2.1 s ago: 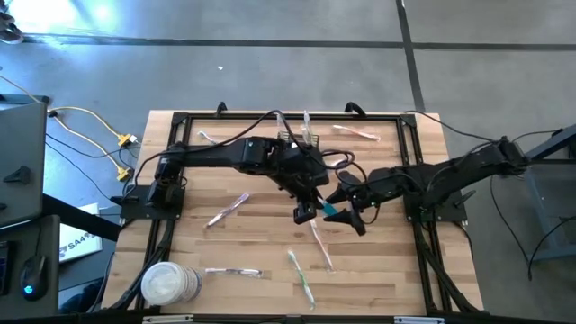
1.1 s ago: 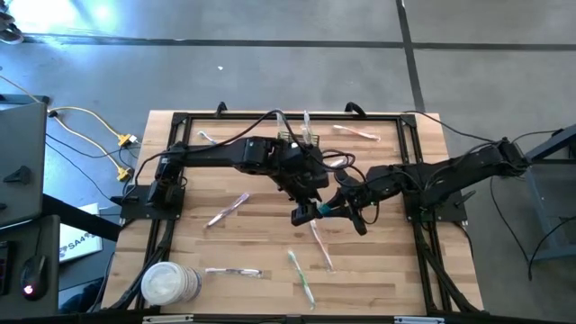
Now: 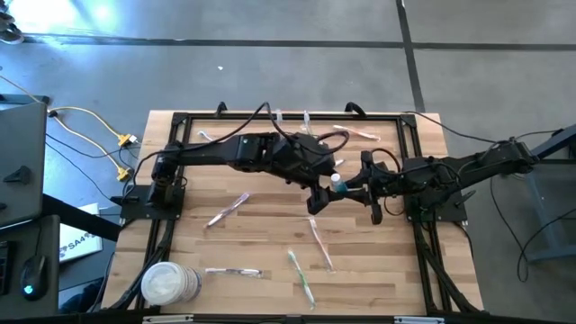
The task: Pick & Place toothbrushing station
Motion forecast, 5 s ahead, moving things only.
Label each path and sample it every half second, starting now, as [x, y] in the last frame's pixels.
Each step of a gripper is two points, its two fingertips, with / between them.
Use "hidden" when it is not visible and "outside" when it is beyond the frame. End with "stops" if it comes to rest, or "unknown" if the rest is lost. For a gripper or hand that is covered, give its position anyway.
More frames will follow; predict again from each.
teal toothpaste tube: [338, 184] [338, 184] [338, 184] [339, 183] [339, 181] [332, 185] [329, 189] [329, 195] stops
robot's left gripper: [338, 176]/[343, 197] [343, 180]/[348, 202] [341, 171]/[346, 193] [341, 176]/[344, 190] [343, 181]/[344, 187] [341, 182]/[342, 188] [332, 189]/[332, 194] [330, 195]/[331, 200] stops
robot's right gripper: [337, 193]/[336, 189] [337, 192]/[336, 188] [337, 193]/[336, 189] [336, 191]/[336, 187] [338, 190]/[337, 186] [340, 195]/[339, 184] [346, 193]/[344, 180] [341, 192]/[340, 177] [332, 199]/[330, 185] stops

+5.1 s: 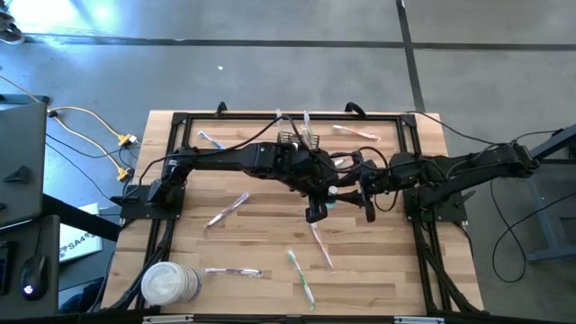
teal toothpaste tube: [330, 196] [323, 199] [319, 202] [319, 200] [320, 200] [320, 200] [322, 200] [324, 200] [326, 201] [328, 202] [328, 191]
robot's left gripper: [333, 194]/[334, 199] [322, 199]/[323, 204] [317, 202]/[317, 207] [321, 206]/[321, 211] [322, 206]/[322, 211] [322, 206]/[322, 211] [321, 206]/[322, 211] [322, 206]/[322, 211] [323, 203]/[324, 213] [323, 199]/[325, 212] [297, 176]/[300, 190]
robot's right gripper: [331, 198]/[329, 189] [332, 201]/[331, 192] [329, 203]/[328, 193] [327, 204]/[326, 190] [322, 210]/[321, 196] [323, 210]/[321, 201] [322, 212]/[321, 205] [323, 211]/[322, 206] [323, 211]/[322, 205] [331, 205]/[330, 199] [333, 191]/[333, 186]

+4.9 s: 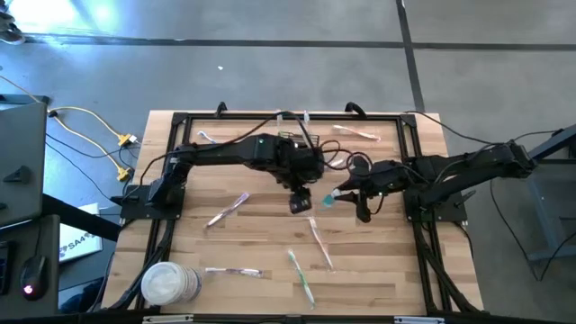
teal toothpaste tube: [330, 198] [321, 161] [309, 147] [303, 147] [306, 144] [306, 145] [304, 146] [302, 149] stops
robot's left gripper: [304, 182]/[308, 196] [276, 148]/[281, 162] [246, 100]/[255, 113] [233, 85]/[243, 98] [218, 93]/[227, 105] [218, 90]/[227, 102] [219, 92]/[228, 104] stops
robot's right gripper: [335, 197]/[335, 191] [324, 157]/[327, 153] [310, 143]/[314, 141] [300, 144]/[304, 142] [304, 138]/[309, 136] [305, 138]/[309, 136] [305, 140]/[309, 138] [304, 142]/[308, 140] stops

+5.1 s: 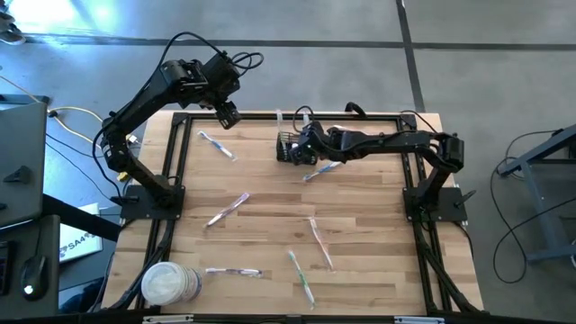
teal toothpaste tube: [301, 151] [302, 151] [303, 151] [303, 151] [303, 151] [303, 151] [303, 151] [304, 152] [310, 157] stops
black wire toothbrush holder: [298, 148] [298, 150] [298, 150] [298, 150] [298, 150] [298, 150] [298, 151] [299, 153] [303, 158] stops
wrapped pale green toothbrush: [282, 131] [280, 135] [280, 136] [280, 136] [280, 136] [280, 136] [280, 137] [280, 140] [284, 153] stops
dark toothpaste tube with white cap: [294, 149] [294, 151] [294, 151] [295, 152] [295, 152] [295, 152] [295, 153] [296, 155] [303, 162] stops
robot's right gripper: [302, 144]/[307, 142] [303, 146]/[307, 144] [303, 146]/[307, 144] [303, 147]/[307, 145] [303, 149]/[307, 147] [303, 151]/[307, 149] [304, 153]/[308, 150] [307, 155]/[310, 152] stops

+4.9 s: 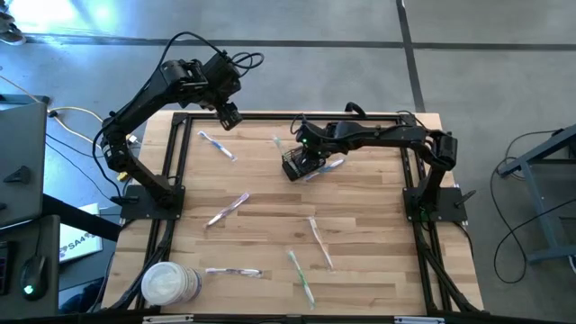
robot's left gripper: [224, 96]/[232, 108] [224, 96]/[233, 108] [225, 96]/[233, 108] [225, 96]/[233, 108] [224, 97]/[232, 108] [223, 97]/[232, 109] [223, 97]/[232, 109] [221, 106]/[229, 117] [222, 123]/[229, 133] [231, 134]/[239, 143] [233, 139]/[241, 148]
robot's right gripper: [310, 155]/[314, 151] [310, 157]/[315, 152] [310, 157]/[315, 153] [310, 158]/[314, 154] [309, 156]/[313, 152] [308, 155]/[312, 151] [310, 153]/[314, 148] [348, 159]/[352, 153] [349, 168]/[351, 162] [344, 166]/[344, 160] [340, 161]/[340, 155]

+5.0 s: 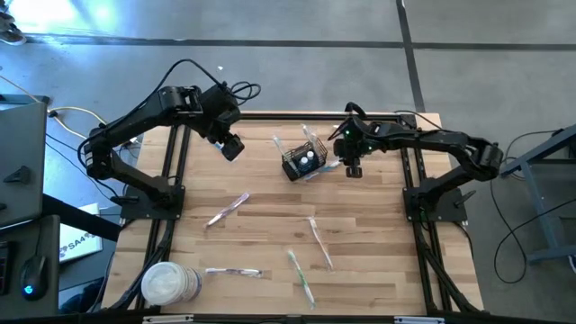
wrapped blue toothbrush: [325, 169] [325, 169] [325, 169] [325, 170] [327, 173] [337, 180] [334, 169] [335, 151] [323, 141] [312, 141] [309, 143]
robot's left gripper: [233, 139]/[241, 148] [232, 138]/[240, 147] [230, 139]/[238, 148] [230, 139]/[238, 148] [230, 139]/[238, 148] [238, 136]/[246, 144] [268, 132]/[273, 142] [302, 144]/[303, 158] [306, 129]/[308, 155] [313, 132]/[317, 157] [317, 131]/[318, 156]
robot's right gripper: [340, 161]/[340, 155] [341, 162]/[341, 156] [340, 164]/[340, 158] [340, 167]/[341, 161] [348, 176]/[348, 176] [357, 184]/[357, 184] [351, 178]/[351, 177] [335, 162]/[335, 161] [321, 151]/[321, 150] [311, 155]/[311, 154] [311, 154]/[311, 153]

